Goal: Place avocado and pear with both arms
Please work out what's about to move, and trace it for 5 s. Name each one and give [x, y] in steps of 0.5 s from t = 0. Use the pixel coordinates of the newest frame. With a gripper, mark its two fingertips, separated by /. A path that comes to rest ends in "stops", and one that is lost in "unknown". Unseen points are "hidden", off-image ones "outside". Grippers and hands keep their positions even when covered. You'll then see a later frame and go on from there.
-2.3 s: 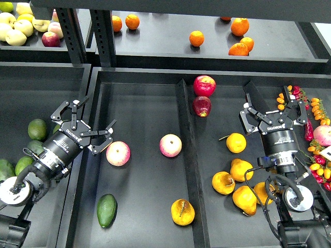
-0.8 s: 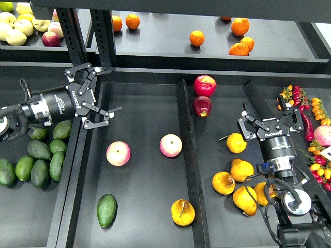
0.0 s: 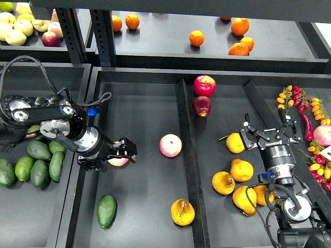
green avocado: [107, 210] [107, 210] [107, 210] [107, 210] [107, 210] [107, 210] [107, 210] [105, 210] [105, 206] [70, 174] [30, 143]
robot's left gripper: [132, 166]/[105, 175] [123, 184]/[95, 188] [112, 191]/[84, 194] [111, 198]/[83, 201] [113, 203]/[86, 205] [116, 207]/[89, 210] [111, 209]/[94, 210] [105, 205]/[96, 206] [106, 197]/[98, 198] [103, 155]/[94, 157] [27, 140]/[17, 144]
robot's right gripper: [279, 114]/[249, 118] [287, 122]/[257, 125] [287, 125]/[257, 129] [287, 125]/[257, 129] [287, 125]/[257, 129] [287, 127]/[257, 130] [290, 127]/[260, 129] [291, 127]/[261, 130] stops

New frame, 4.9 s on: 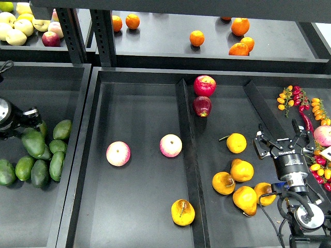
green avocado: [33, 142] [22, 149] [29, 160] [32, 164] stops
dark green avocado: [40, 174] [40, 174] [40, 174] [39, 178] [39, 182] stops
robot's left gripper: [41, 136]/[32, 140] [23, 146]/[11, 152] [30, 157]/[16, 164] [34, 162]/[15, 173] [37, 160]/[11, 175] [36, 159]/[8, 174] [49, 143]/[26, 163] [52, 125]/[37, 149] [47, 108]/[38, 134] [46, 102]/[42, 130] [47, 104]/[45, 132]
robot's right gripper: [292, 127]/[262, 130] [293, 126]/[263, 129] [296, 127]/[265, 130] [296, 129]/[266, 132] [297, 128]/[266, 132] [301, 128]/[270, 132] [287, 119]/[262, 137] [264, 114]/[258, 143] [233, 105]/[237, 134] [211, 142]/[226, 165] [191, 169]/[211, 188]

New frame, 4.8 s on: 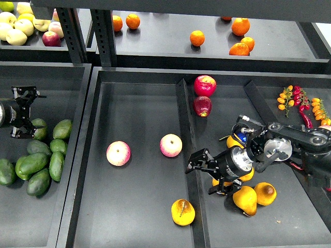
yellow pear: [183, 212] [183, 212] [183, 212] [183, 212] [183, 212] [183, 212] [182, 210] [181, 206] [179, 203] [170, 179] [193, 185]
robot's left gripper: [47, 103]/[44, 130] [49, 107]/[47, 134] [51, 107]/[48, 134] [52, 107]/[50, 135] [53, 108]/[51, 135] [54, 108]/[51, 135] [54, 108]/[51, 135] [53, 108]/[51, 135] [54, 109]/[51, 136] [54, 112]/[51, 139] [54, 112]/[51, 139]
robot's right gripper: [191, 163]/[211, 183] [186, 174]/[207, 192] [184, 188]/[207, 204] [182, 194]/[204, 209] [181, 196]/[203, 212] [177, 197]/[197, 210] [179, 201]/[194, 209] [186, 199]/[190, 202] [182, 196]/[183, 197] [173, 175]/[173, 175] [205, 157]/[205, 157]

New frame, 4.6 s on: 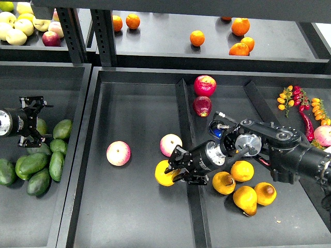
yellow pear: [167, 173] [202, 189] [231, 205] [234, 218] [234, 221] [230, 221] stops
robot's left gripper: [54, 112]/[51, 139] [54, 112]/[51, 139] [54, 112]/[52, 139] [55, 112]/[53, 139] [56, 113]/[53, 140] [55, 101]/[55, 129] [51, 74]/[63, 102] [68, 76]/[85, 100] [101, 75]/[122, 96] [101, 62]/[127, 85] [78, 50]/[111, 69]
robot's right gripper: [173, 168]/[174, 169] [220, 161]/[220, 162] [238, 199]/[239, 200] [237, 208]/[243, 214] [235, 208]/[247, 221] [230, 180]/[249, 202] [239, 130]/[247, 157] [239, 105]/[222, 128] [237, 88]/[212, 103] [261, 62]/[230, 74] [277, 84]/[244, 91]

